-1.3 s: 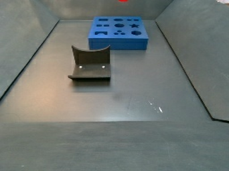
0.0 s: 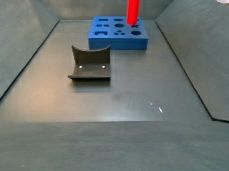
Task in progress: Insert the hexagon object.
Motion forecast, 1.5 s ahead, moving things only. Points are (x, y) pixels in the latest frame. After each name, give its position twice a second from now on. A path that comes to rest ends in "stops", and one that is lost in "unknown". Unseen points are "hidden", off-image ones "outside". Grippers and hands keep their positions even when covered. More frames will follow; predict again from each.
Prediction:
red hexagonal peg: (133, 11) (137, 15) (138, 17) (138, 17)

